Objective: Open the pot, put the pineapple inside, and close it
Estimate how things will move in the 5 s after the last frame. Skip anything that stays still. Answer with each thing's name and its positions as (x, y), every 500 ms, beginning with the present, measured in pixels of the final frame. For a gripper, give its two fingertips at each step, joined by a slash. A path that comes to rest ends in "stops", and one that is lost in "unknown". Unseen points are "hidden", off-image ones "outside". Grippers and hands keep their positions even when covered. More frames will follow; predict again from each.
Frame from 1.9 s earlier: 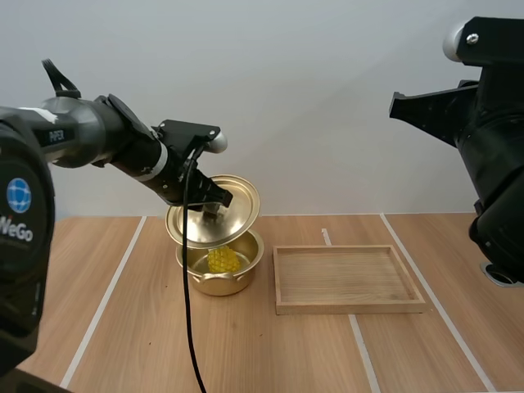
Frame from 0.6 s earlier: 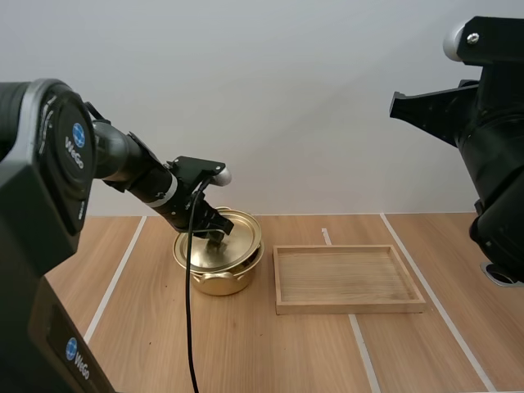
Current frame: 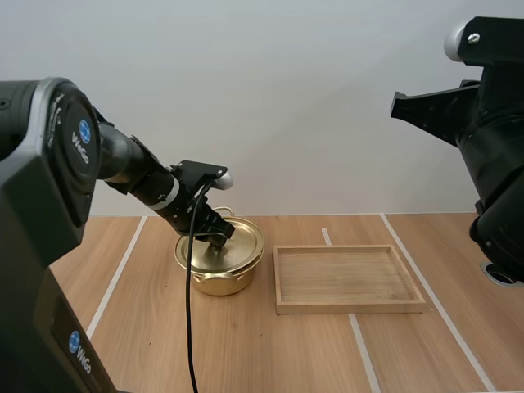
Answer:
left gripper: (224, 243)/(212, 241) (224, 244)/(213, 242) (224, 244)/(213, 242) (224, 245)/(213, 242) (224, 247)/(200, 238) (231, 213)/(200, 206) (225, 141)/(185, 137) (221, 126)/(157, 121) (220, 120)/(123, 117) (209, 174)/(110, 174) (209, 210)/(118, 208)
right gripper: (394, 106)/(490, 105) (395, 106)/(490, 105) (395, 106)/(490, 105) (395, 106)/(490, 105) (395, 106)/(490, 105) (395, 106)/(490, 105) (380, 104)/(477, 103) (366, 102)/(464, 101) (355, 135)/(451, 135) (345, 190)/(434, 190) (340, 222)/(423, 221)

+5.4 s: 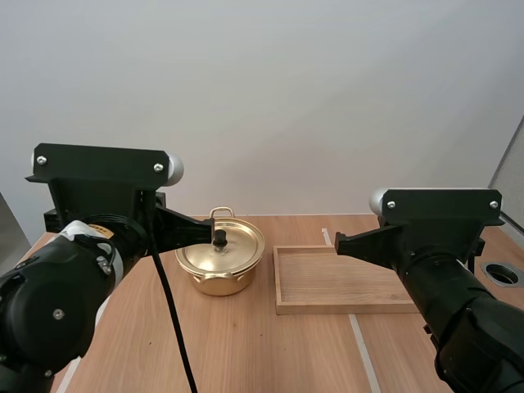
left gripper: (212, 231)/(127, 228) (206, 265)/(124, 260) (202, 296)/(122, 290) (204, 320)/(127, 312) (204, 325)/(128, 317) (204, 325)/(128, 317) (204, 325)/(128, 317) (204, 325)/(128, 317) (204, 325)/(128, 317) (204, 325)/(128, 317) (206, 321)/(129, 316)
right gripper: (337, 244)/(415, 243) (335, 268)/(410, 267) (333, 288)/(406, 288) (333, 293)/(406, 292) (335, 285)/(410, 284) (337, 274)/(415, 273) (337, 275)/(416, 274) (331, 315)/(407, 318) (330, 320)/(406, 321) stops

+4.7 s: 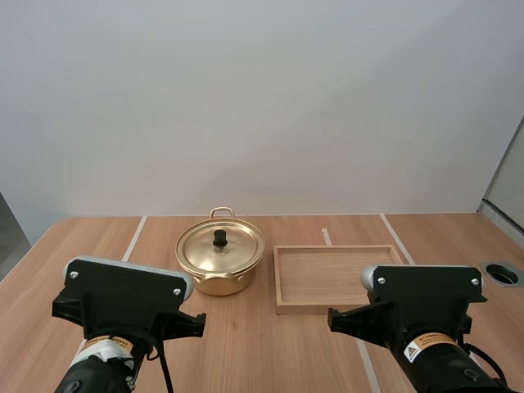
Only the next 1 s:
left gripper: (204, 325)/(128, 317) (207, 318)/(130, 316) (209, 315)/(131, 315)

